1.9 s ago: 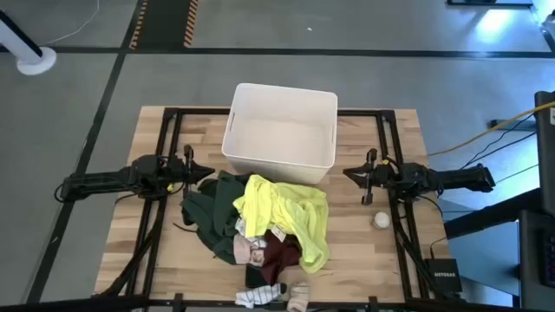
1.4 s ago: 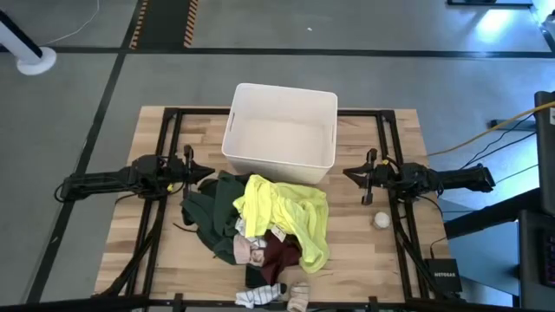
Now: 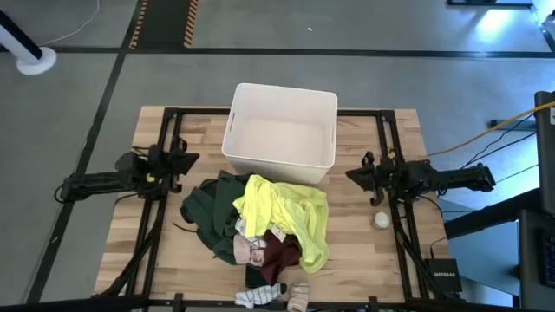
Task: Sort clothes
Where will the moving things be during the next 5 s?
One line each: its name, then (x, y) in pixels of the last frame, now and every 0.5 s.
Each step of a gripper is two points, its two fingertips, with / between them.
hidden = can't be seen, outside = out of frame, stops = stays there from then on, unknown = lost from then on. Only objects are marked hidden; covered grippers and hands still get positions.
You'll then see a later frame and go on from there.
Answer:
yellow shirt: (287, 217) (287, 217) (287, 217) (287, 217) (288, 217) (284, 197) (278, 163) (271, 130) (281, 108) (291, 87) (291, 90)
maroon beanie: (280, 255) (280, 255) (280, 255) (280, 255) (281, 255) (283, 259) (287, 265) (291, 272) (293, 274) (295, 276) (297, 277)
beige sock: (258, 257) (258, 257) (258, 257) (258, 257) (258, 257) (257, 261) (257, 266) (257, 271) stops
white striped sock: (251, 233) (251, 233) (251, 233) (251, 233) (251, 233) (252, 235) (255, 239) (258, 243) stops
pink cloth: (251, 247) (251, 247) (251, 247) (251, 247) (251, 247) (255, 246) (261, 245) (266, 244) stops
robot's right gripper: (346, 175)/(346, 173) (346, 168)/(345, 166) (307, 199)/(306, 196) (283, 200)/(282, 190) (279, 215)/(275, 196) (270, 213)/(267, 202) (268, 183)/(267, 182) (280, 91)/(281, 90) (317, 4)/(318, 3) outside (295, 6)/(296, 4)

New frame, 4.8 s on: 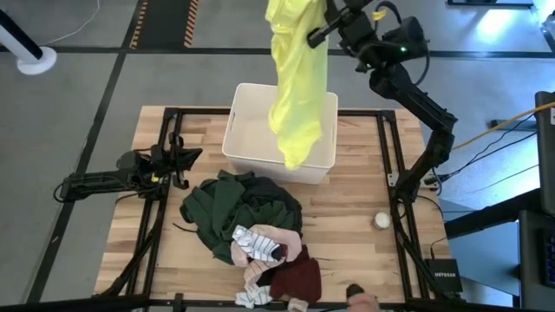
yellow shirt: (297, 74) (282, 114) (290, 134) (290, 140) (290, 145) stops
maroon beanie: (297, 277) (297, 277) (297, 277) (297, 277) (297, 277) (297, 277) (297, 277) (296, 278) (292, 274) (281, 237) (276, 166)
robot's left gripper: (203, 150)/(203, 150) (204, 151)/(204, 151) (204, 152)/(204, 152) (204, 152)/(204, 152) (205, 152)/(205, 152) (206, 153)/(206, 153) (210, 157)/(210, 157) (210, 159)/(210, 159) stops
robot's right gripper: outside (282, 79)/(282, 77) (292, 113)/(292, 112) (294, 117)/(296, 109) (289, 176)/(288, 164) (318, 246)/(317, 233) (305, 271)/(304, 258) (298, 276)/(296, 264) (297, 269)/(297, 267) (280, 227)/(280, 227) (276, 124)/(277, 124)

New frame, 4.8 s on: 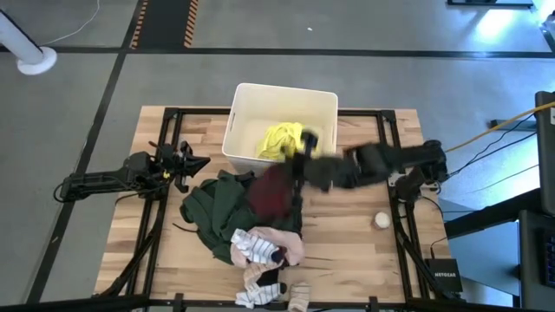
maroon beanie: (271, 192) (284, 128) (287, 103) (284, 129) stops
beige sock: (298, 297) (298, 297) (298, 297) (298, 297) (298, 297) hidden hidden hidden hidden (288, 124) hidden
robot's right gripper: (271, 166)/(272, 165) (288, 88)/(289, 87) (290, 81)/(293, 79) (291, 137)/(298, 127) (294, 228)/(296, 213) (300, 299)/(300, 284) (299, 296)/(299, 283) (306, 286)/(306, 284) (300, 252)/(300, 251) (293, 155)/(294, 154) (300, 111)/(303, 108)

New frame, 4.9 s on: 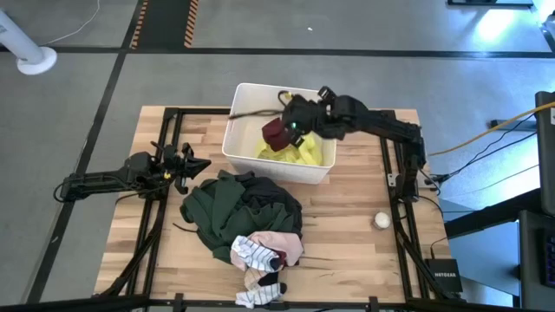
beige sock: (255, 276) (255, 276) (255, 276) (255, 276) (255, 276) (257, 276) (261, 276) (277, 265) hidden (275, 152) (277, 153)
white striped sock: (257, 253) (257, 253) (257, 253) (257, 253) (257, 254) (255, 256) (251, 259) (255, 267) (260, 284) stops
pink cloth: (268, 248) (268, 248) (268, 248) (268, 248) (267, 248) (266, 249) (265, 249) (262, 237) (262, 228) (261, 235) (261, 235)
robot's right gripper: (300, 113)/(302, 111) (296, 119)/(304, 110) (283, 192)/(286, 179) (281, 264)/(281, 249) (282, 263)/(281, 250) (283, 261)/(282, 256) (283, 255)/(283, 255) (281, 202)/(281, 201) (291, 130)/(292, 129) (294, 116)/(295, 115) (292, 139)/(299, 131)

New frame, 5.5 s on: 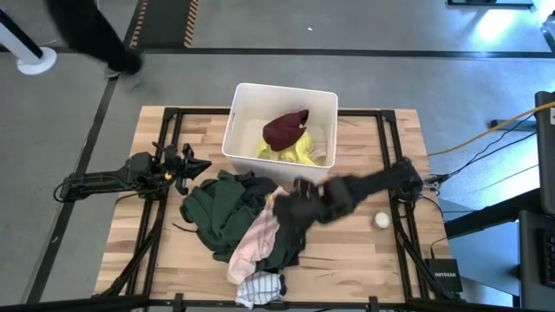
white striped sock: (260, 285) (259, 286) (259, 286) (258, 288) (260, 289) (268, 278) (279, 239) (279, 210) (270, 199) (267, 192) (272, 191)
white striped sock: (260, 296) (259, 296) (259, 296) (258, 296) (259, 296) (267, 284) (278, 246) (277, 218) (268, 206) (264, 197) (269, 195)
pink cloth: (261, 235) (261, 235) (260, 236) (262, 237) (265, 237) (266, 232) (269, 230) (273, 231) (278, 233) stops
robot's right gripper: (283, 224)/(286, 209) (279, 281)/(278, 267) (276, 296)/(273, 282) (271, 290)/(268, 277) (278, 277)/(278, 274) (280, 268)/(280, 268) (288, 236)/(288, 236) (291, 177)/(291, 176) (266, 196)/(267, 195) (256, 207)/(260, 195) (264, 211)/(265, 200)

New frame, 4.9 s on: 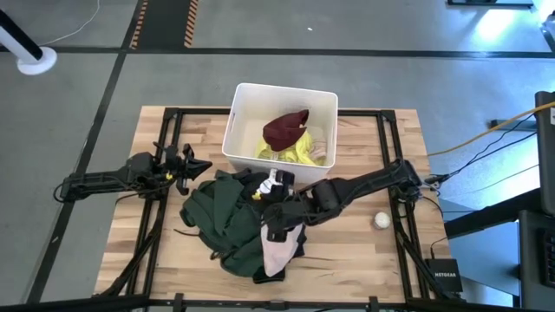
white striped sock: (272, 191) (273, 192) (274, 192) (274, 193) (275, 194) (275, 194) (275, 194) (275, 194) (274, 191) (272, 185) (277, 139)
white striped sock: (269, 195) (269, 197) (269, 190) (271, 176) (277, 140) hidden hidden (260, 157) stops
robot's right gripper: (261, 209)/(263, 197) (267, 219)/(267, 208) (266, 209)/(266, 207) (267, 183)/(268, 183) (280, 134)/(280, 133) (277, 124)/(280, 120) (268, 159)/(274, 145) (267, 207)/(269, 192) (274, 206)/(277, 192) (277, 182)/(278, 180) (293, 134)/(295, 132)

